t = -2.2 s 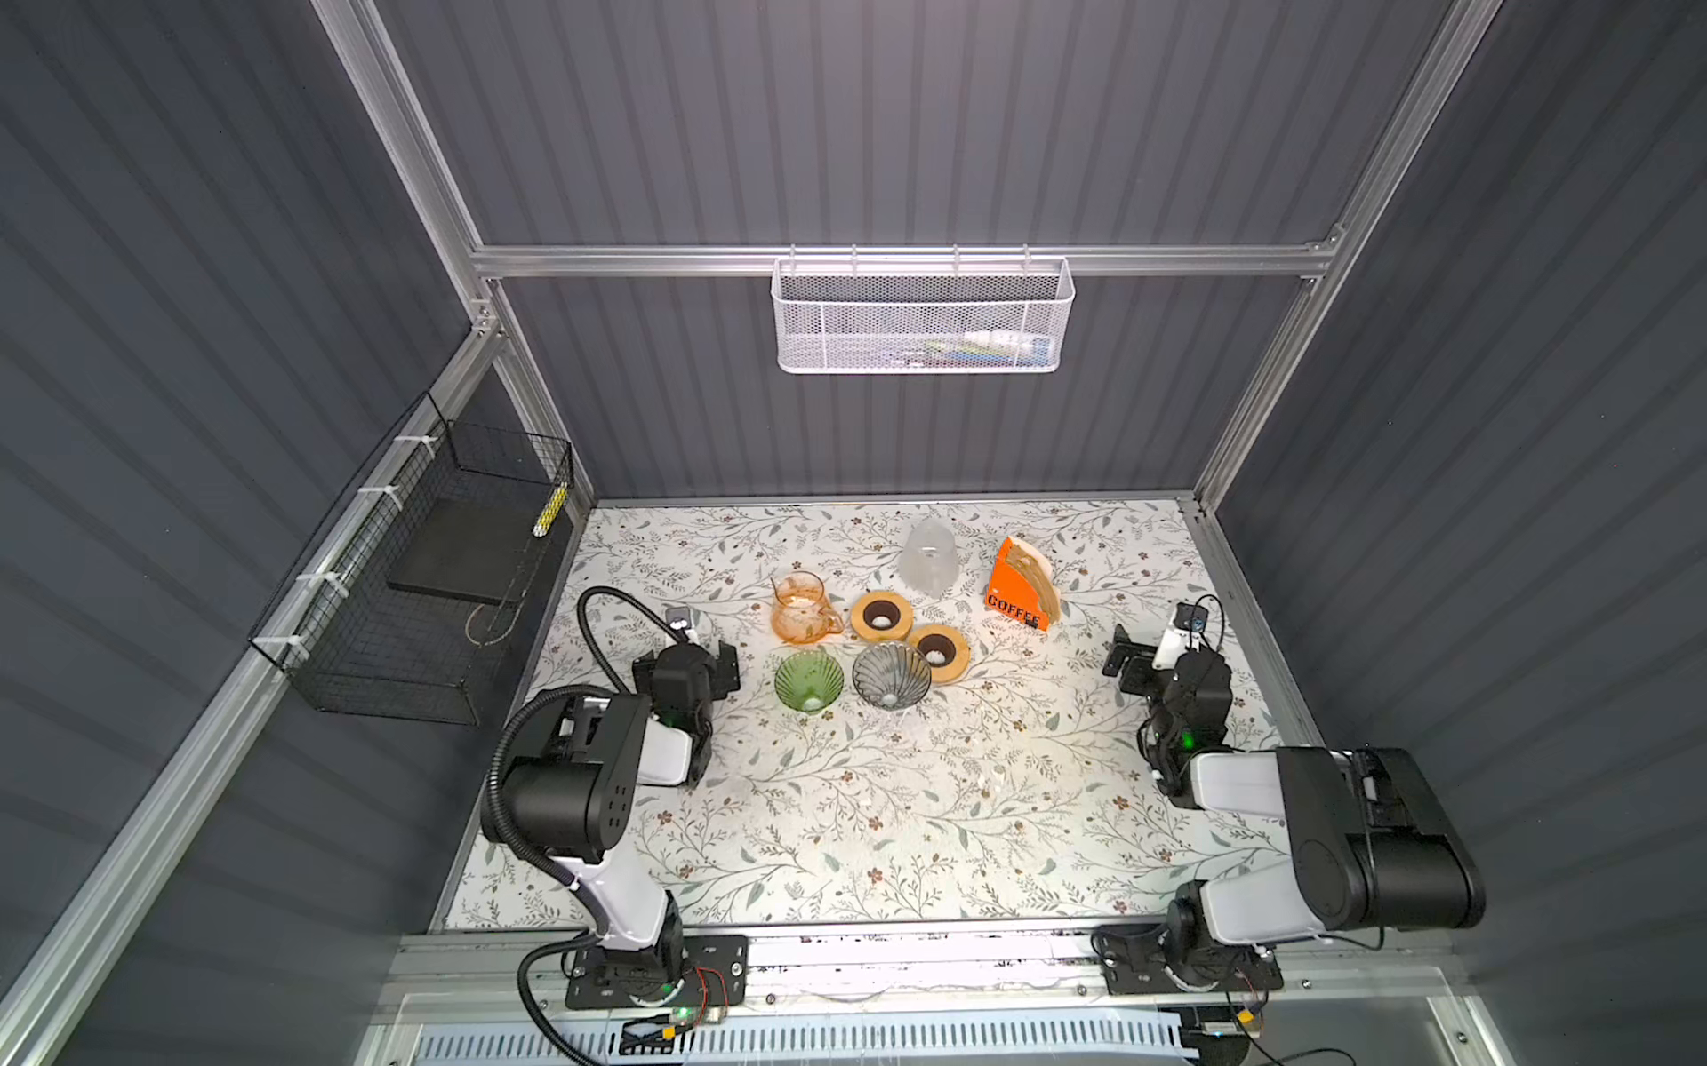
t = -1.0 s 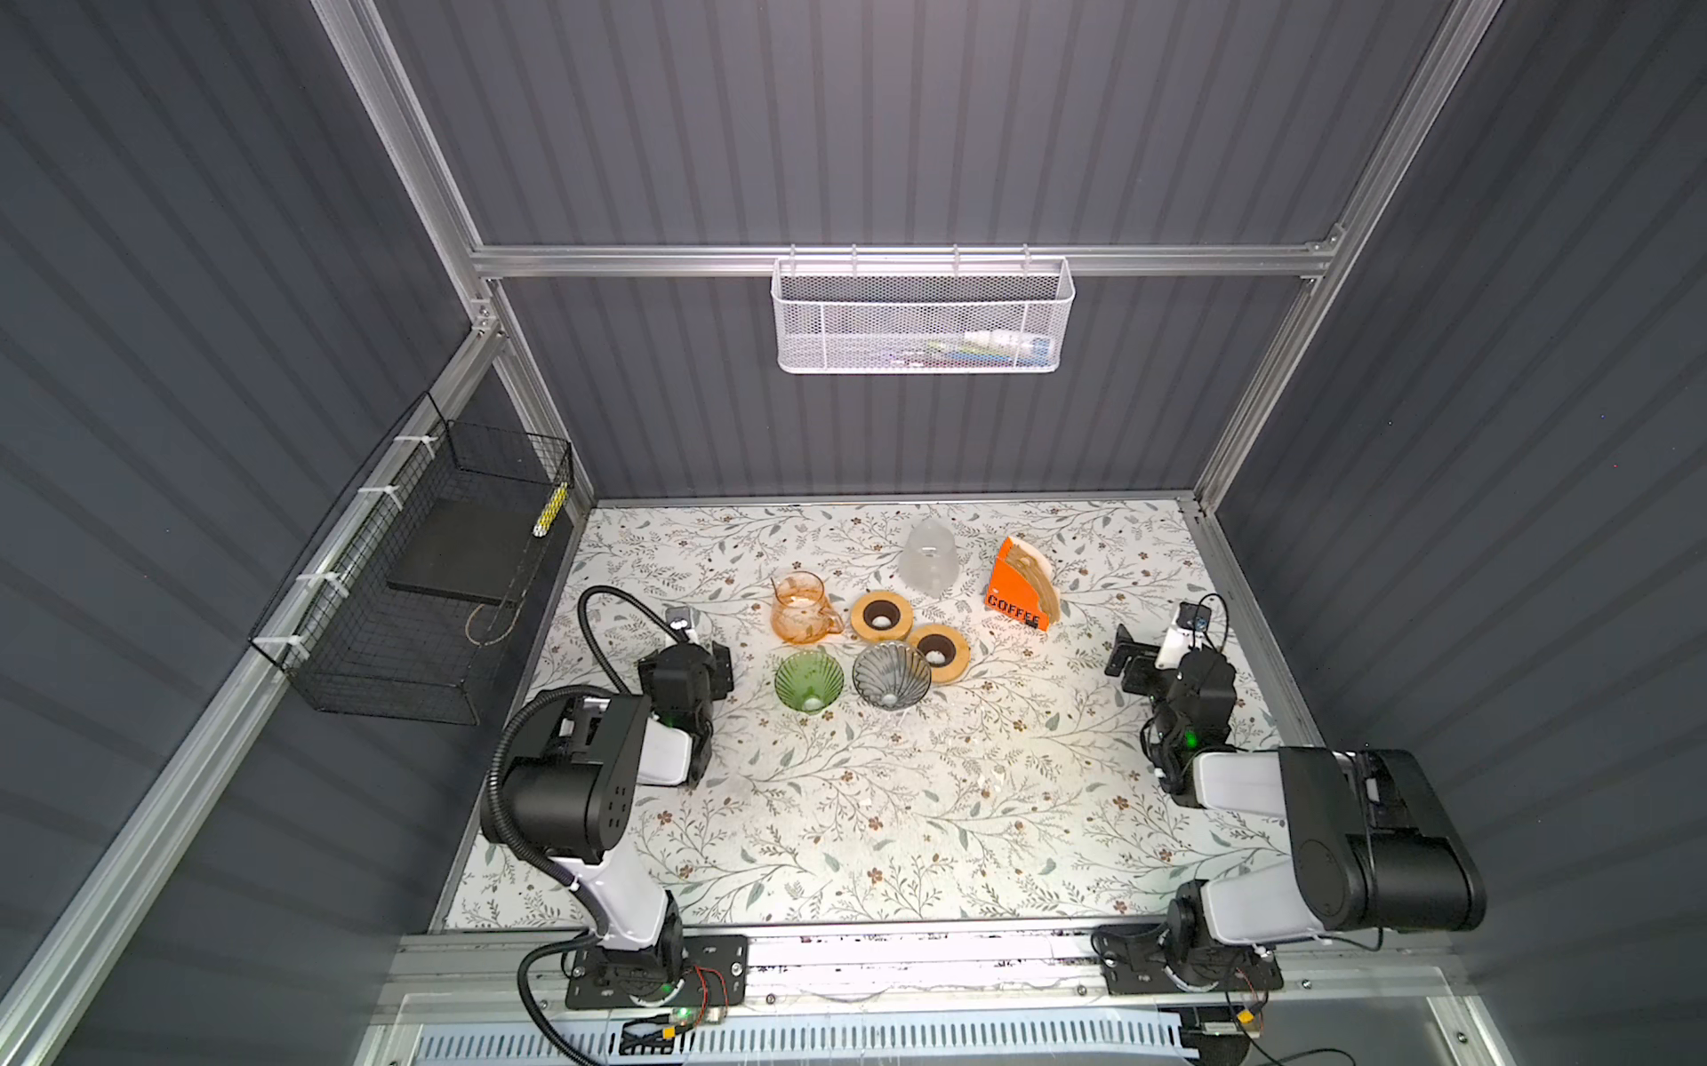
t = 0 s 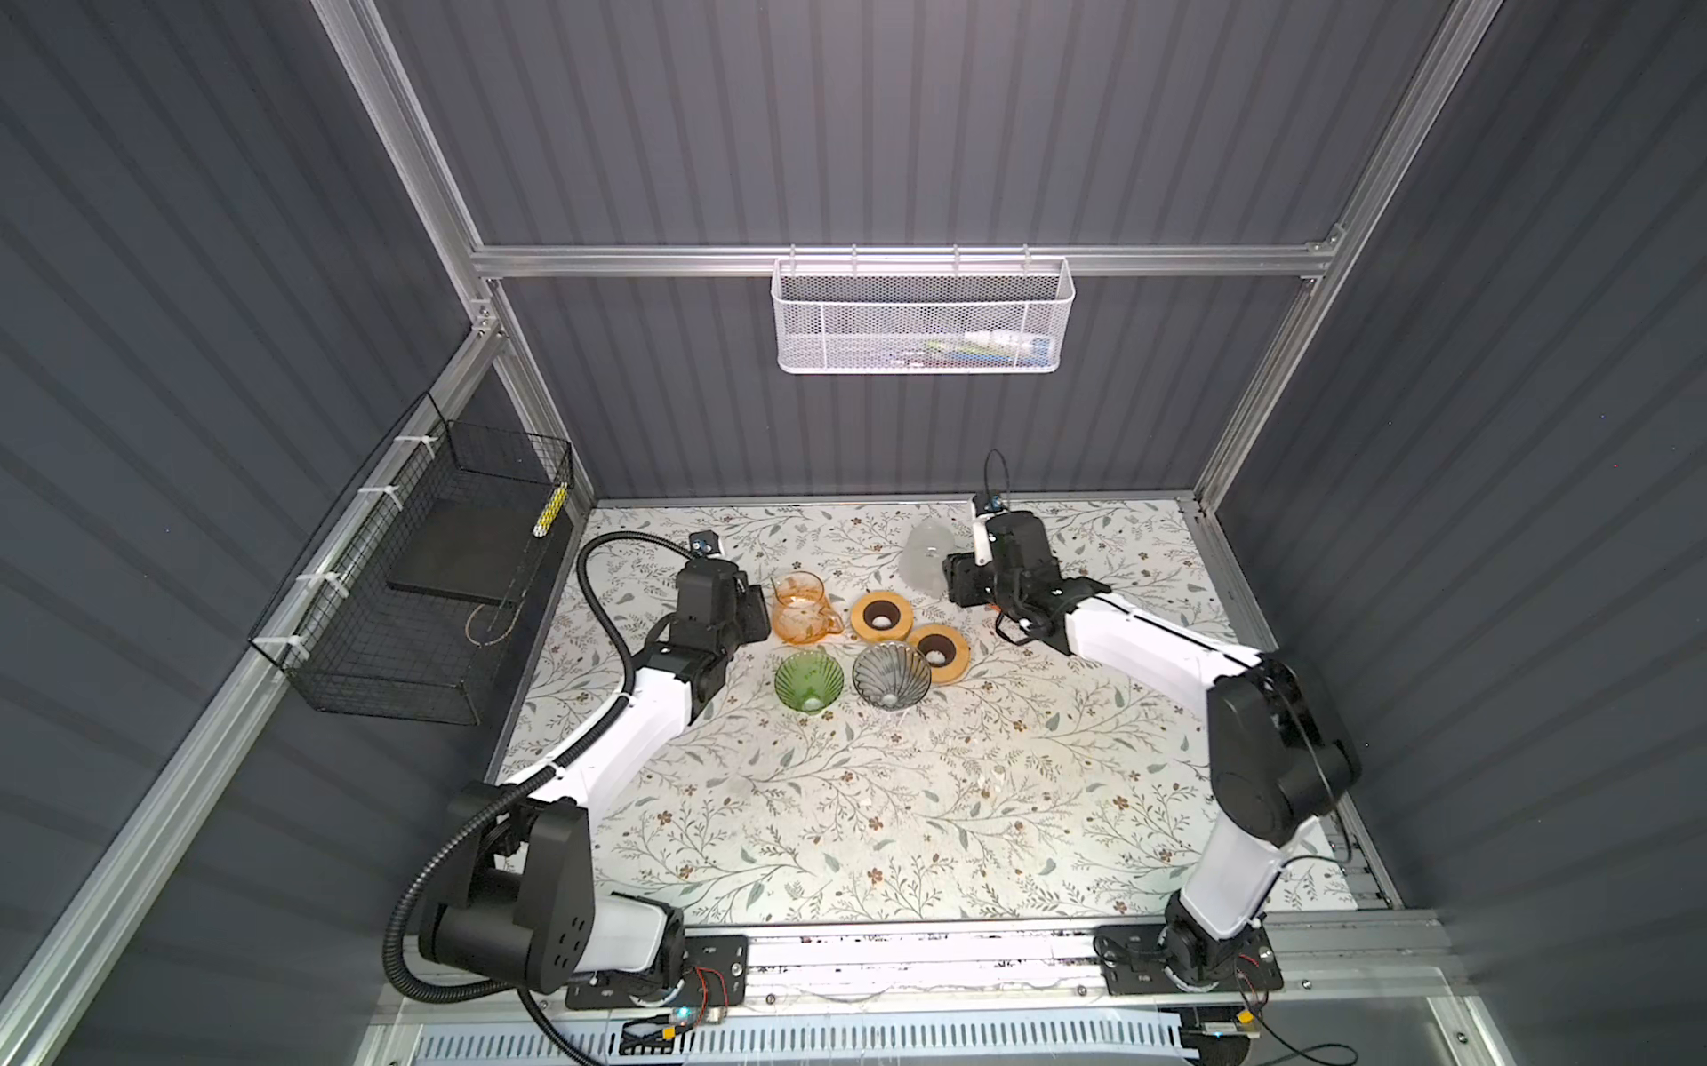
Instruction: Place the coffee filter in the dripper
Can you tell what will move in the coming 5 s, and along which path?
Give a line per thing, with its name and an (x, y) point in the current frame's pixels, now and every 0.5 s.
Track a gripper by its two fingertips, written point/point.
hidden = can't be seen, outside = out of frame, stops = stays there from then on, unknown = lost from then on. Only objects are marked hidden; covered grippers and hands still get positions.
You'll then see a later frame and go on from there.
frosted glass carafe: (926, 554) (926, 554) (926, 554) (926, 554) (926, 554) (926, 554) (926, 553) (925, 551) (918, 557) (897, 598) (880, 679)
robot's left gripper: (719, 596)/(756, 589) (734, 605)/(771, 597) (736, 604)/(772, 597) (737, 606)/(774, 599) (738, 606)/(774, 599) (739, 608)/(775, 602) (739, 609)/(775, 602) (736, 614)/(772, 607) (732, 626)/(767, 618) stops
robot's right gripper: (943, 566)/(977, 561) (913, 579)/(943, 574) (921, 583)/(944, 580) (924, 583)/(942, 581) (921, 574)/(936, 572) (928, 583)/(935, 583) (932, 584)/(938, 584) (937, 572)/(943, 571) (938, 587)/(945, 585) (922, 634)/(929, 630) (922, 721)/(928, 715)

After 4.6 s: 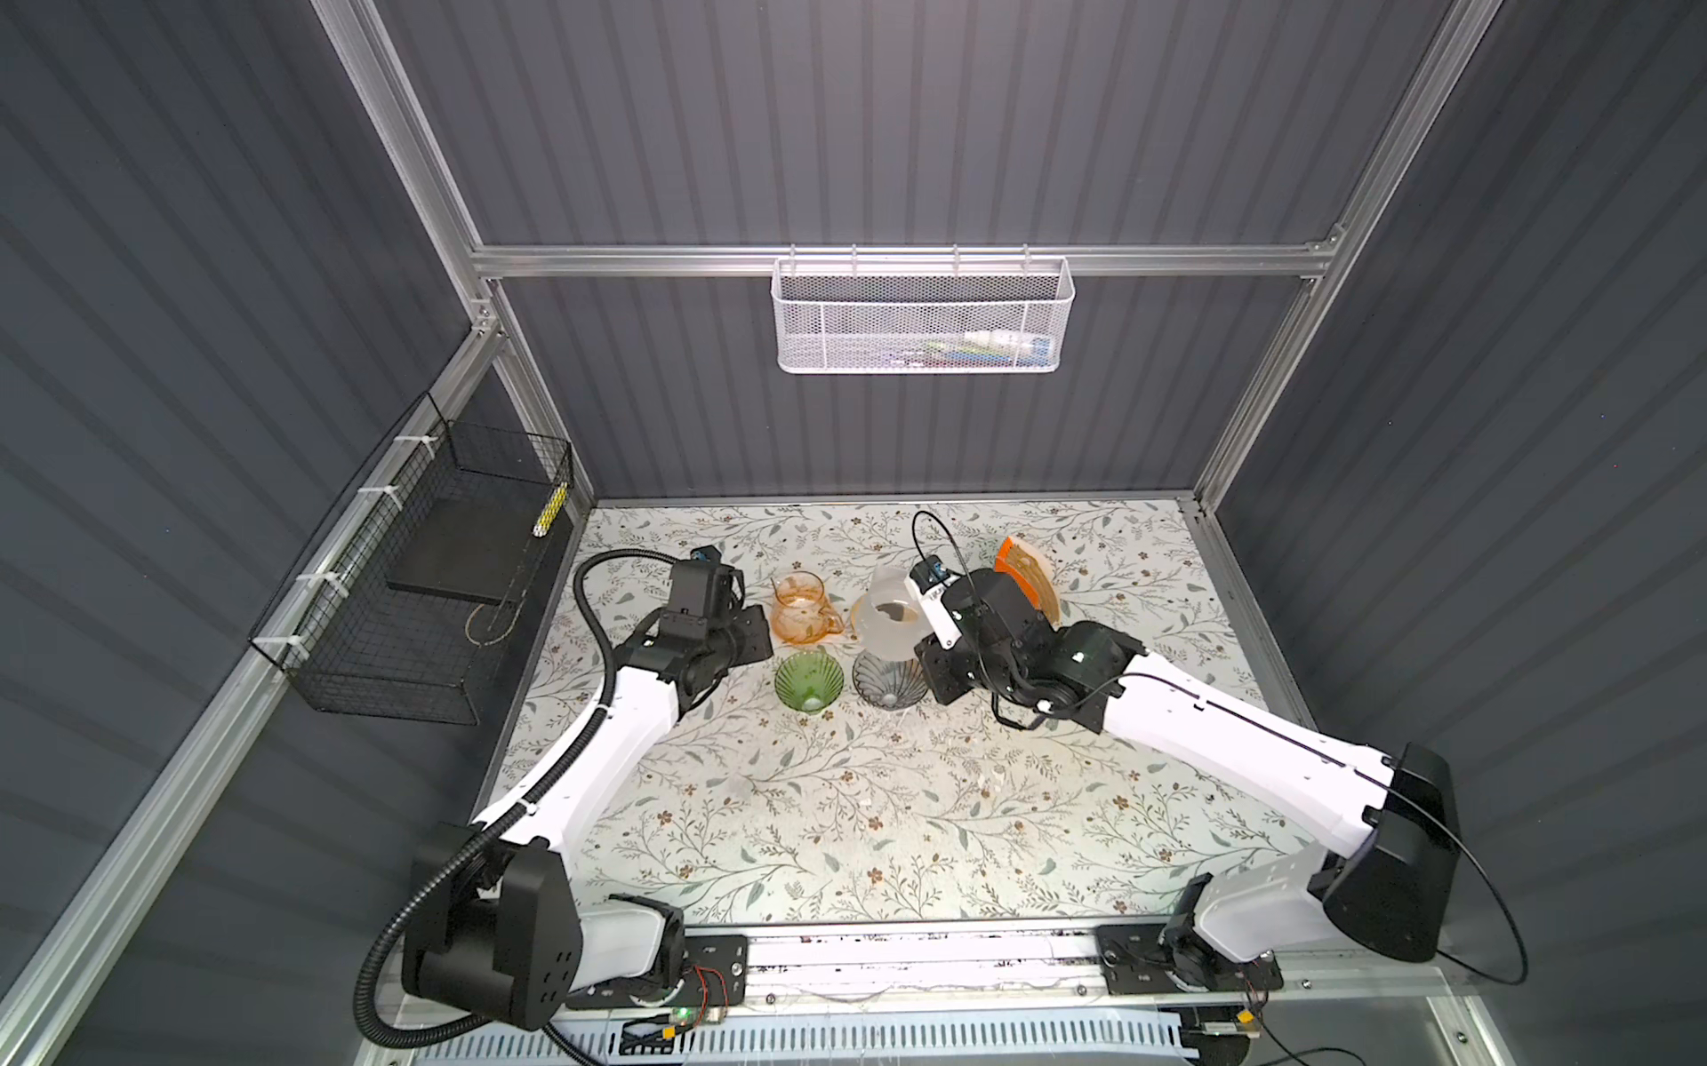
frosted glass carafe: (891, 613) (878, 695) (864, 778) (834, 828) (821, 847) (815, 853) (814, 846) (818, 829) (825, 816) stops
robot's right gripper: (919, 650)/(926, 646) (924, 741)/(930, 734) (905, 803)/(910, 795) (874, 843)/(878, 835) (859, 862)/(863, 854) (856, 867)/(860, 859) (857, 861)/(861, 853) (862, 837)/(866, 829) (866, 835)/(875, 816) (883, 820)/(895, 798) (890, 792)/(906, 769)

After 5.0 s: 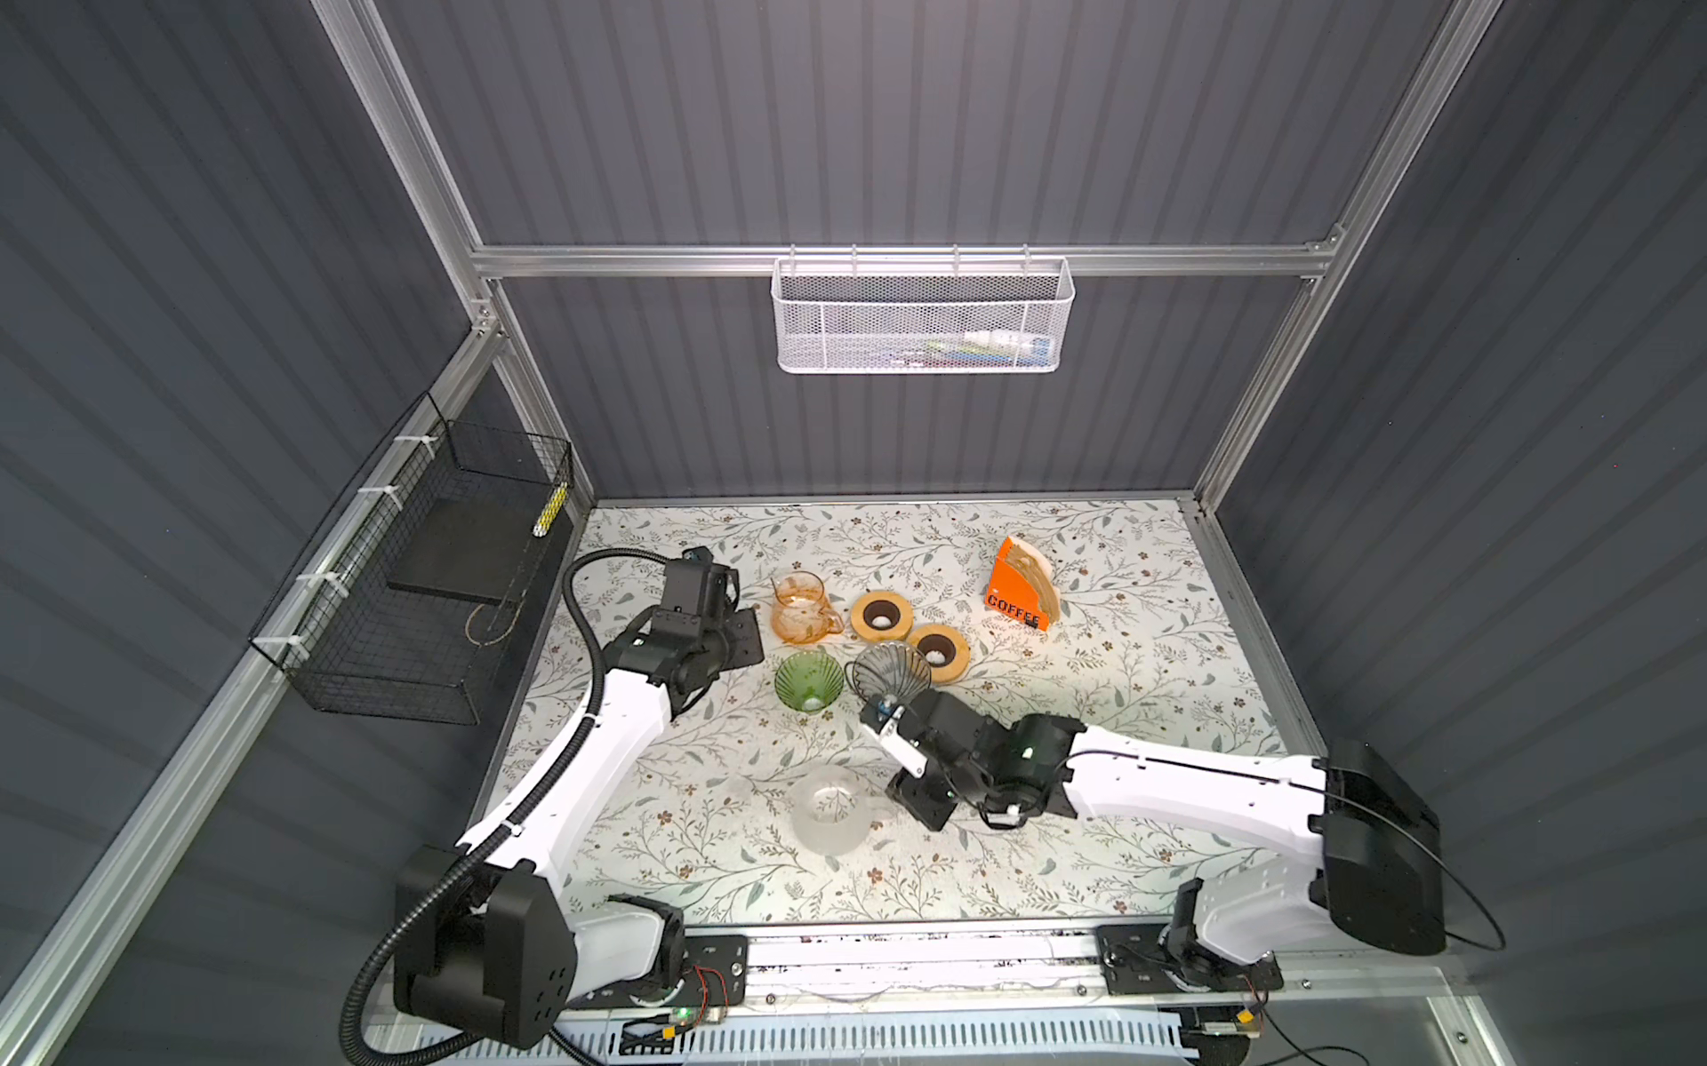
wooden dripper holder ring: (936, 650) (936, 650) (936, 650) (936, 650) (936, 650) (936, 650) (936, 650) (936, 650) (944, 634) (953, 614) (921, 644)
robot's right gripper: (890, 792)/(906, 769) (897, 611)/(924, 598) (941, 637)/(970, 633) (951, 657)/(982, 655) (941, 648)/(972, 647) (942, 648)/(969, 647) (943, 652)/(967, 651) (948, 652)/(964, 652) (955, 640)/(972, 640) (968, 614)/(985, 614) (932, 639)/(949, 634)

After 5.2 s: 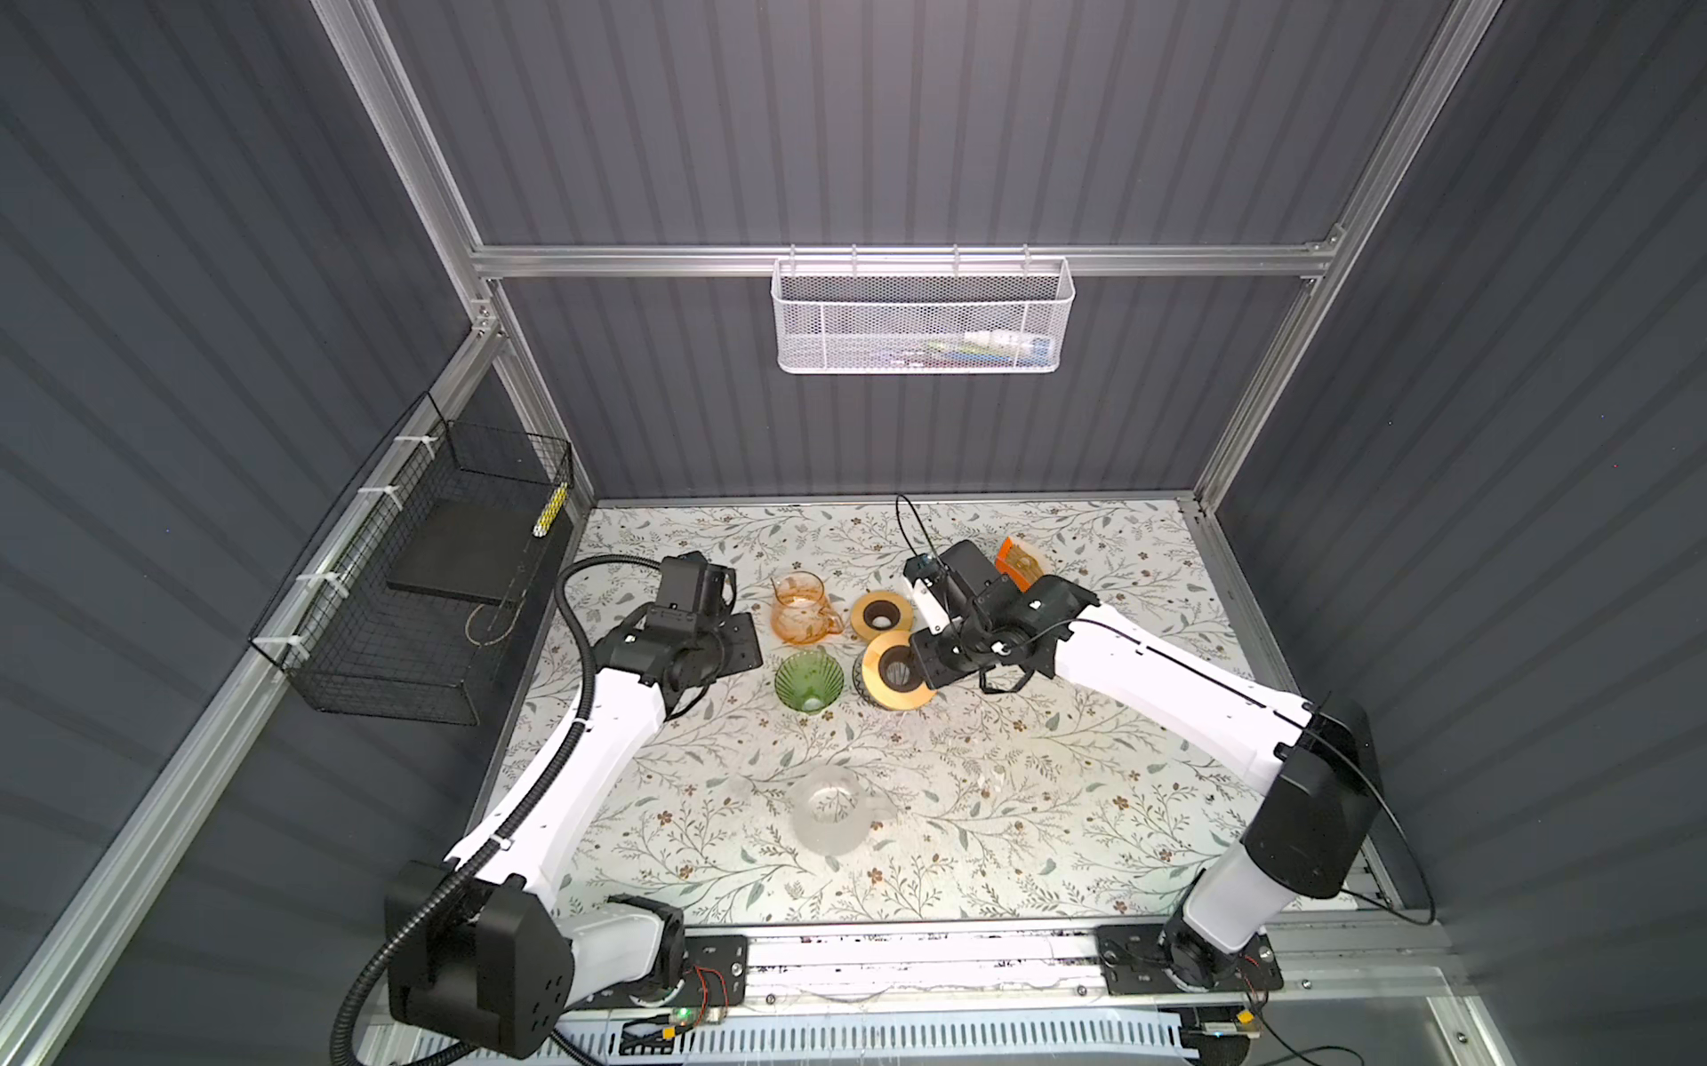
wooden dripper holder ring: (899, 669) (859, 728) (838, 763) (832, 780) stops
robot's right gripper: (912, 664)/(929, 657) (869, 725)/(885, 713) (844, 761)/(859, 748) (842, 777)/(857, 765) stops

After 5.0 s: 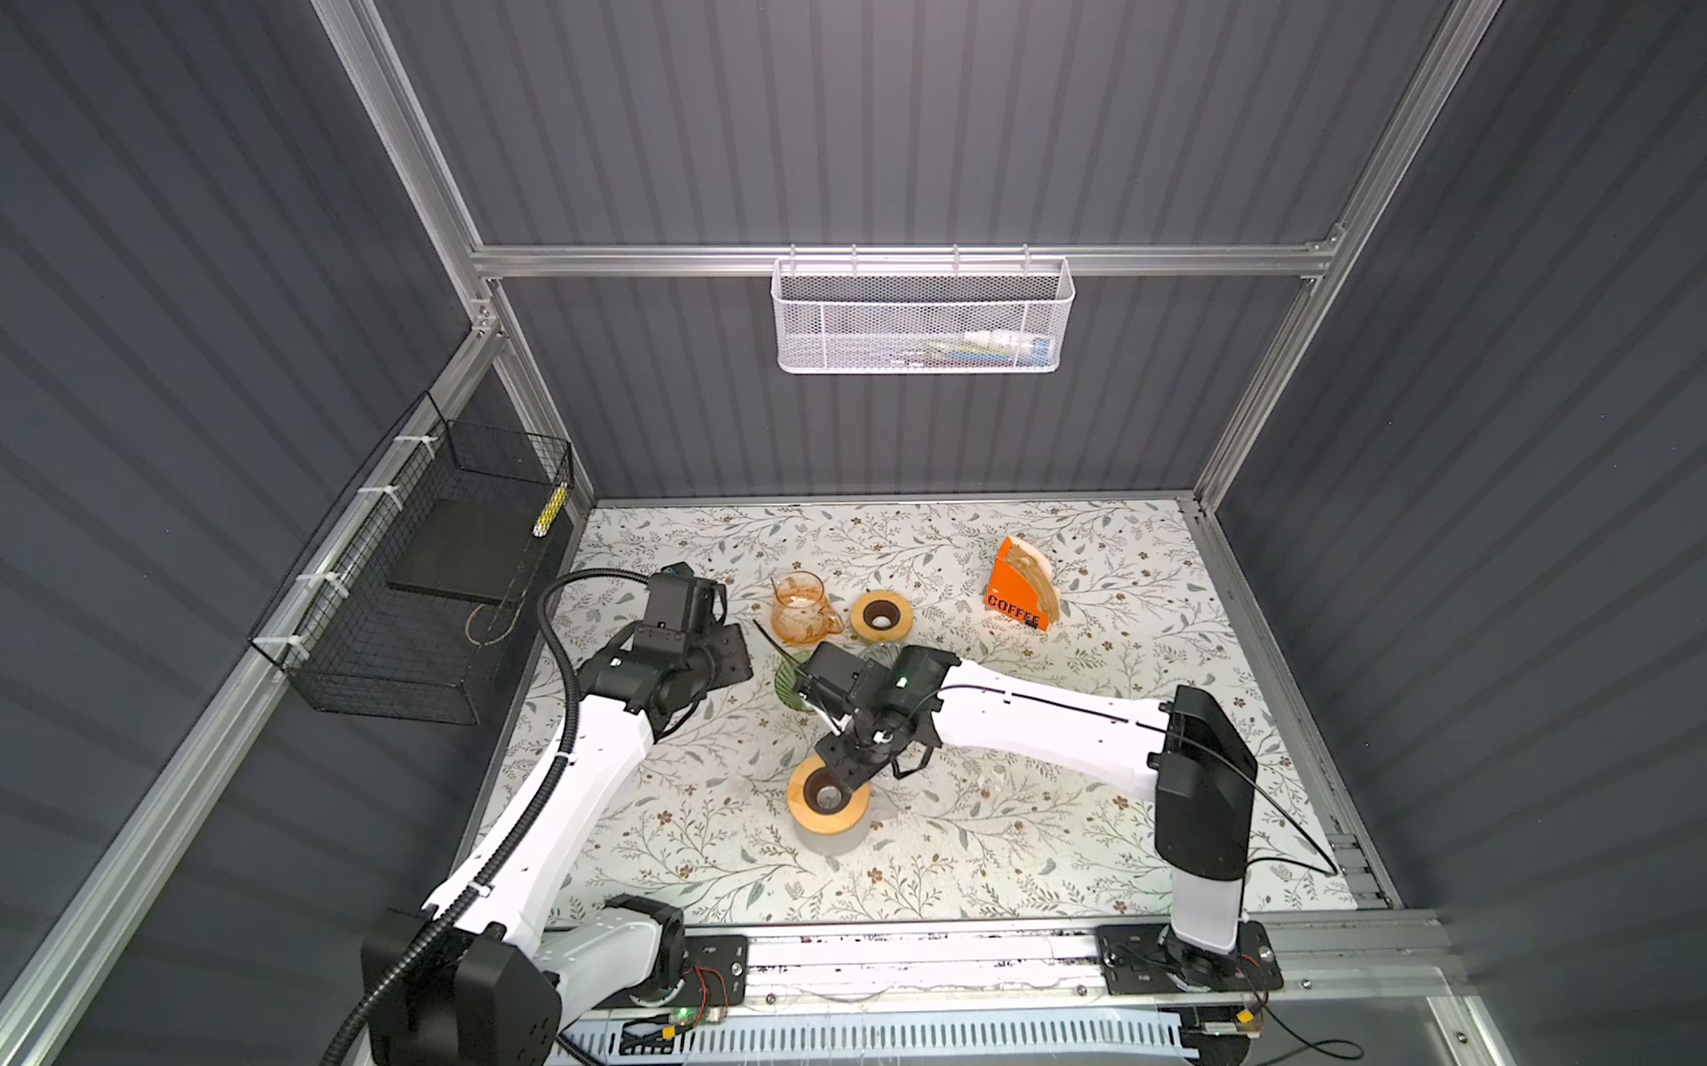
robot's right gripper: (834, 773)/(856, 755) (847, 733)/(872, 718) (906, 676)/(934, 669) (922, 665)/(948, 661) (913, 670)/(933, 667) (912, 669)/(927, 667) (911, 670)/(924, 668) (911, 667)/(913, 667) (914, 667)/(916, 666) (923, 663)/(925, 663) (900, 667)/(902, 667)

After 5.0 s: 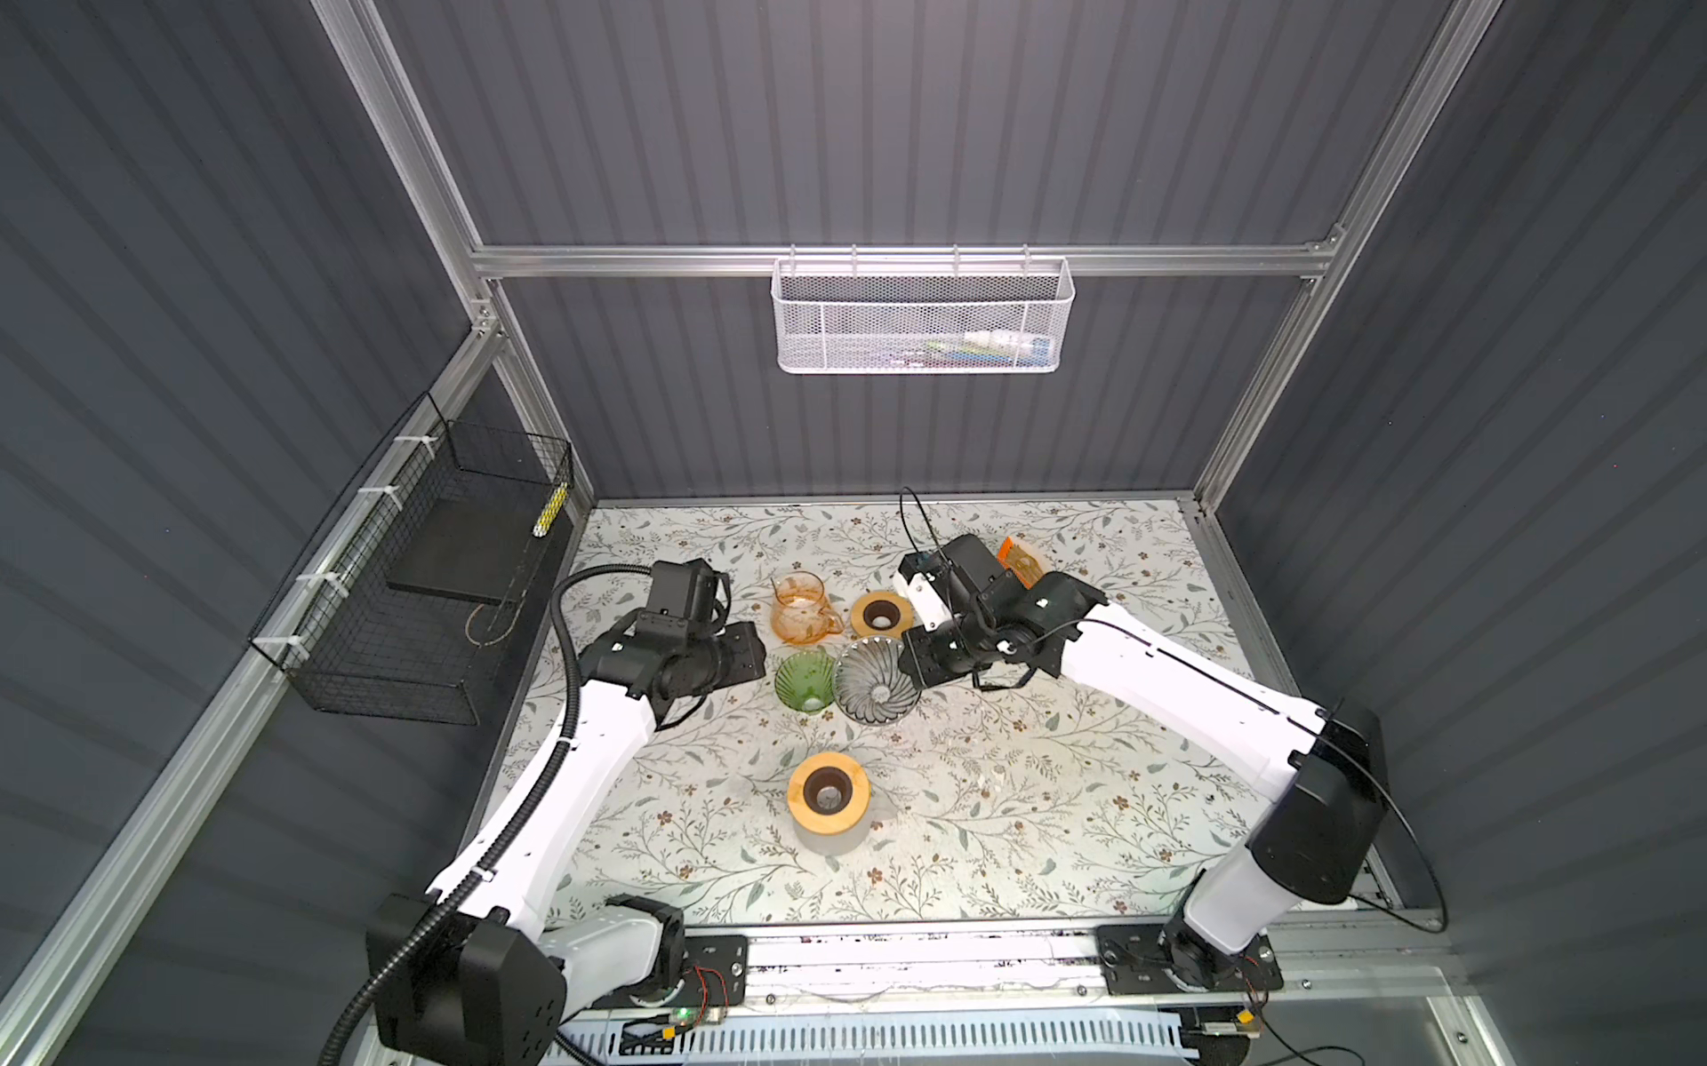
grey ribbed glass dripper: (878, 682) (851, 717) (835, 754) (829, 764) stops
robot's left gripper: (726, 656)/(762, 647) (722, 676)/(758, 668) (724, 703)/(759, 695) (733, 716)/(765, 708) (740, 730)/(770, 724) (755, 739)/(781, 735) (763, 757)/(784, 754) (770, 769)/(784, 767) (778, 772)/(783, 771) stops
robot's right gripper: (902, 666)/(903, 666) (876, 699)/(878, 698) (859, 730)/(860, 730) (850, 748)/(851, 747) stops

